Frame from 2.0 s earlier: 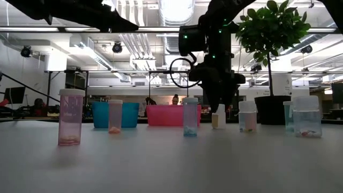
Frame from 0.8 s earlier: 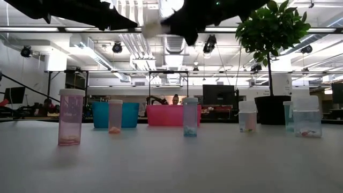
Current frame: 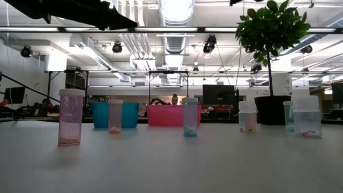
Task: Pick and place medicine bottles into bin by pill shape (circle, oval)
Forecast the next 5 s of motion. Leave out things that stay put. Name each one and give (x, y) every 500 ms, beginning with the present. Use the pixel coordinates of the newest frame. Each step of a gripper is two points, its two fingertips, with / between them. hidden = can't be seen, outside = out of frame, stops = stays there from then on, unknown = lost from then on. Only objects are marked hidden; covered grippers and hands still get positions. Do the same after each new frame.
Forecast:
white bottle with yellow label: hidden hidden hidden hidden hidden hidden (170, 62) (174, 97) (175, 104) hidden hidden
robot's right gripper: outside outside outside outside outside (159, 8)/(163, 12) (173, 61)/(177, 62) (177, 96)/(180, 96) (177, 104)/(180, 104) (183, 106)/(184, 105) (188, 106)/(190, 106)

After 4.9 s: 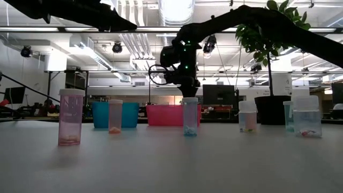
robot's left gripper: (133, 26)/(135, 27) (133, 27)/(135, 27) (133, 27)/(135, 27) (133, 27)/(135, 27) (133, 27)/(136, 27) (134, 25)/(136, 24) (136, 41)/(138, 38) (129, 60)/(127, 54) (117, 92)/(112, 89) (119, 97)/(114, 96) (119, 97)/(113, 97)
robot's right gripper: (188, 106)/(189, 106) (189, 108)/(190, 108) (188, 111)/(190, 110) (184, 99)/(188, 99) (170, 73)/(172, 75) (170, 55)/(171, 57) (187, 29)/(186, 30) (206, 13)/(205, 14) (204, 22)/(203, 23) (203, 25)/(202, 26) (203, 26)/(202, 27)

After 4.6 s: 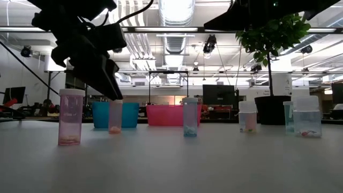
small pink pill bottle: (115, 116) (115, 116) (115, 116) (115, 116) (119, 109) (124, 89) hidden hidden hidden hidden hidden
robot's left gripper: (119, 97)/(114, 96) (119, 98)/(113, 97) (119, 104)/(113, 104) (119, 107)/(115, 107) (118, 104)/(116, 104) (126, 76)/(127, 76) (122, 97)/(124, 98) (122, 105)/(125, 105) (122, 108)/(125, 109) stops

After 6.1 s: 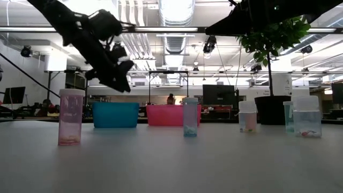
clear bottle with white cap: (248, 117) (248, 117) (248, 117) (248, 117) (248, 117) (248, 117) (248, 117) (248, 117) (248, 117) (234, 100) (192, 71)
robot's left gripper: (123, 90)/(128, 90) (144, 43)/(145, 38) (143, 25)/(141, 20) (139, 15)/(137, 12) (140, 19)/(138, 15) (142, 13)/(142, 11) (141, 14)/(142, 14) (141, 14)/(141, 14) (141, 15)/(141, 15) (136, 10)/(137, 12) (132, 14)/(132, 16)
robot's right gripper: (204, 31)/(204, 32) (204, 28)/(203, 30) (201, 19)/(200, 21) (208, 23)/(206, 27) (222, 34)/(219, 39) (250, 70)/(244, 74) (252, 99)/(245, 99) (246, 109)/(240, 108) (245, 111)/(241, 111) (233, 93)/(230, 94) (188, 63)/(188, 64)

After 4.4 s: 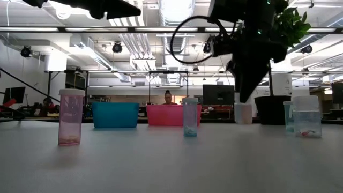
clear bottle with white cap: (243, 108) (197, 69) (173, 80) (173, 100) hidden hidden hidden hidden hidden hidden hidden
robot's left gripper: (138, 11)/(139, 12) (132, 14)/(132, 16) (131, 17)/(131, 19) (131, 17)/(131, 19) (131, 17)/(131, 20) (131, 17)/(131, 20) (131, 17)/(131, 19) (131, 17)/(131, 19) (131, 18)/(132, 18) (140, 20)/(140, 12) (157, 20)/(157, 8)
robot's right gripper: (240, 102)/(237, 102) (195, 63)/(194, 65) (171, 76)/(172, 76) (173, 97)/(173, 97) (172, 106)/(173, 106) (173, 108)/(174, 107) (172, 109)/(173, 108) (174, 94)/(176, 93) (175, 74)/(174, 77) (171, 36)/(169, 37) outside/(193, 0)

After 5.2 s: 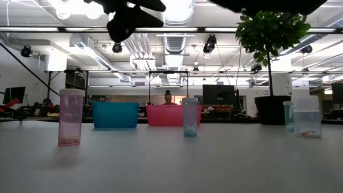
tall pink pill bottle: (71, 117) (71, 117) (71, 117) (71, 117) (71, 117) (71, 117) (71, 117) (72, 114) (85, 98) (118, 70) (114, 78)
robot's left gripper: (160, 22)/(162, 9) (96, 44)/(94, 30) (66, 63)/(56, 51) (83, 75)/(70, 63) (81, 90)/(68, 82) (82, 91)/(70, 84) (78, 99)/(66, 95) (72, 98)/(66, 95) (90, 80)/(85, 76) (122, 57)/(121, 55) (113, 73)/(113, 72)
robot's right gripper: outside outside outside outside outside outside outside outside outside (209, 1)/(208, 1) (206, 9)/(205, 9)

